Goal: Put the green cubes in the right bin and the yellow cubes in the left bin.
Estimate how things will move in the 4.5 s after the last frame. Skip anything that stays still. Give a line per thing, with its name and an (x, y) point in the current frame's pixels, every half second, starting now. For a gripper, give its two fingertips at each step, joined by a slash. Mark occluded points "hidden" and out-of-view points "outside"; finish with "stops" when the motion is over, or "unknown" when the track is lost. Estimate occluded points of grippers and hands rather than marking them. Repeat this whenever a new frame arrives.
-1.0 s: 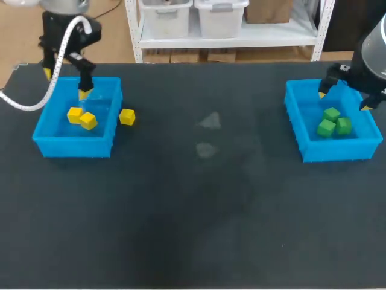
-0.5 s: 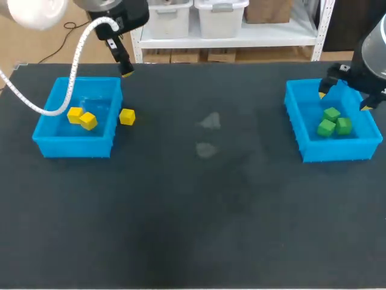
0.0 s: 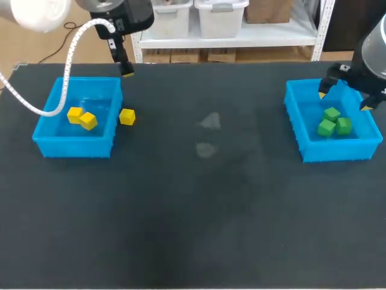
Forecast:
yellow cube: (127, 117) (127, 117) (127, 117) (127, 117) (127, 117) (127, 117) (127, 117) (127, 113) (126, 91) (125, 74)
robot's left gripper: (119, 44)/(128, 74) (124, 54)/(122, 85) (129, 59)/(123, 87) (133, 74)/(126, 99) (134, 86)/(128, 109) (132, 100)/(125, 122) (132, 107)/(124, 129) (131, 110)/(125, 128) (138, 104)/(136, 112) (118, 70)/(117, 80)

